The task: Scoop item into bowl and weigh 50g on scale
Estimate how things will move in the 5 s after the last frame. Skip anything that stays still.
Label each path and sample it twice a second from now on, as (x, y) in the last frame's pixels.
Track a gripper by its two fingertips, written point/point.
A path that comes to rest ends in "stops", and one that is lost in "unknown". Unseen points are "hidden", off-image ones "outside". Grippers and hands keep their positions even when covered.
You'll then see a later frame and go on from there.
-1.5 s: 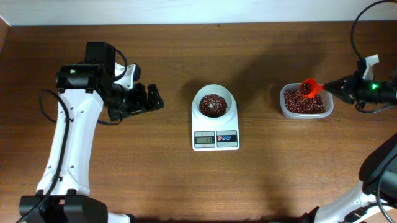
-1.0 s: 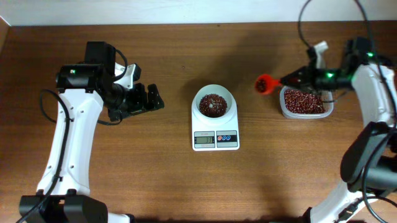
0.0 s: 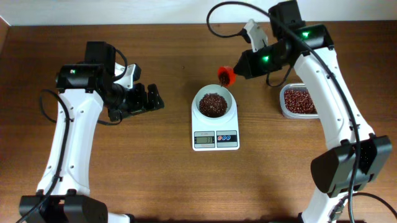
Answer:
red measuring scoop: (228, 75) (225, 77) (222, 79) (221, 79) (221, 79) (221, 80) (219, 80) (218, 80) (241, 77) (312, 92) (315, 98)
robot's right gripper: (236, 70)/(236, 70) (227, 76)/(227, 76) (227, 76)/(227, 76) (228, 76)/(228, 76) (226, 77)/(227, 77) (226, 76)/(226, 76) (223, 80)/(223, 79) (222, 78)/(222, 78) (246, 73)/(246, 73) (316, 86)/(316, 86) (319, 90)/(319, 90)

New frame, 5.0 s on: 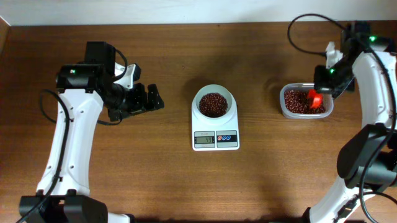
red measuring scoop: (315, 98) (300, 85) (285, 72) (242, 78) (212, 85) hidden (285, 81) (250, 91) (215, 102) (213, 96) (219, 88)
robot's right gripper: (319, 90)/(319, 90) (311, 86)/(312, 86) (297, 71)/(297, 71) (235, 73)/(235, 73) (215, 85)/(216, 84) (244, 69)/(245, 69) (300, 70)/(301, 70) (216, 80)/(216, 80) (213, 98)/(213, 98) (223, 86)/(223, 86) (223, 73)/(224, 73)

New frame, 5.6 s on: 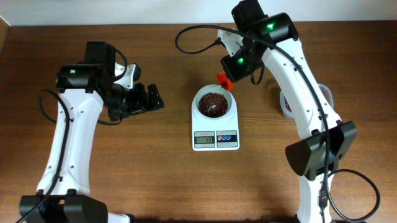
red measuring scoop: (226, 80) (222, 80) (222, 80) (221, 83) (267, 75) (311, 93) (308, 98) (313, 97) stops
robot's left gripper: (135, 113)/(163, 105) (135, 113)/(164, 105) (135, 113)/(163, 105) (135, 113)/(164, 105) (135, 113)/(163, 105) (135, 113)/(164, 105) (135, 113)/(164, 105) (135, 113)/(164, 105) (135, 113)/(164, 105) (136, 99)/(164, 91) (179, 112)/(208, 115)
robot's right gripper: (228, 75)/(229, 75) (225, 75)/(225, 75) (225, 75)/(225, 75) (224, 78)/(225, 78) (281, 68)/(281, 68) (313, 86)/(313, 86) (318, 93)/(326, 94) (313, 59)/(341, 62) (300, 55)/(324, 58) stops

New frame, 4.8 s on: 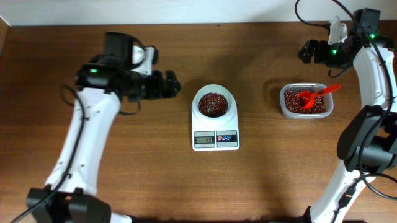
red measuring scoop: (313, 97) (313, 97) (313, 97) (313, 97) (313, 97) (313, 97) (311, 97) (309, 94) hidden (224, 93) (221, 95)
robot's left gripper: (152, 91)/(180, 87) (187, 131)/(216, 140) (186, 138)/(215, 146) (187, 145)/(215, 152) stops
robot's right gripper: (299, 55)/(324, 58) (299, 55)/(324, 58) (299, 55)/(324, 58) (299, 54)/(322, 60) (320, 89)/(349, 98) (314, 89)/(326, 93) (319, 89)/(320, 89) (310, 82)/(310, 82) (292, 75)/(292, 75) (227, 85)/(227, 85) (222, 93)/(223, 92)

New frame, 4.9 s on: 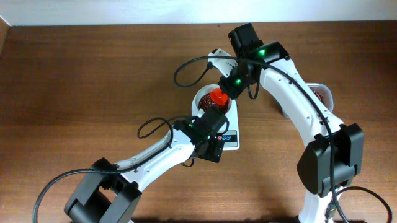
red measuring scoop: (220, 95) (224, 93) (231, 91) (224, 87) (219, 84) (223, 84) (260, 89) (315, 101) (310, 107) stops
robot's right gripper: (222, 88)/(222, 88) (222, 99)/(222, 99) (241, 93)/(241, 93) (235, 88)/(235, 88) (233, 88)/(233, 88) (231, 90)/(231, 90) (275, 87)/(275, 87) (319, 100)/(320, 100) (309, 98)/(332, 101) (306, 98)/(335, 101) (306, 98)/(335, 101)

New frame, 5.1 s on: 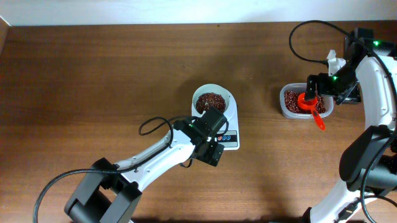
robot's left gripper: (188, 145)/(214, 156) (188, 145)/(214, 156) (187, 146)/(213, 157) (187, 146)/(213, 157) (187, 146)/(213, 157) (187, 146)/(213, 157) (187, 146)/(213, 157) (186, 147)/(213, 158) (181, 148)/(208, 159) (149, 131)/(185, 142) (130, 153)/(162, 163)
robot's right gripper: (306, 98)/(335, 101) (306, 98)/(335, 101) (306, 98)/(335, 101) (337, 104)/(387, 101) (316, 129)/(359, 126) (305, 120)/(347, 116) (289, 136)/(323, 132) stops

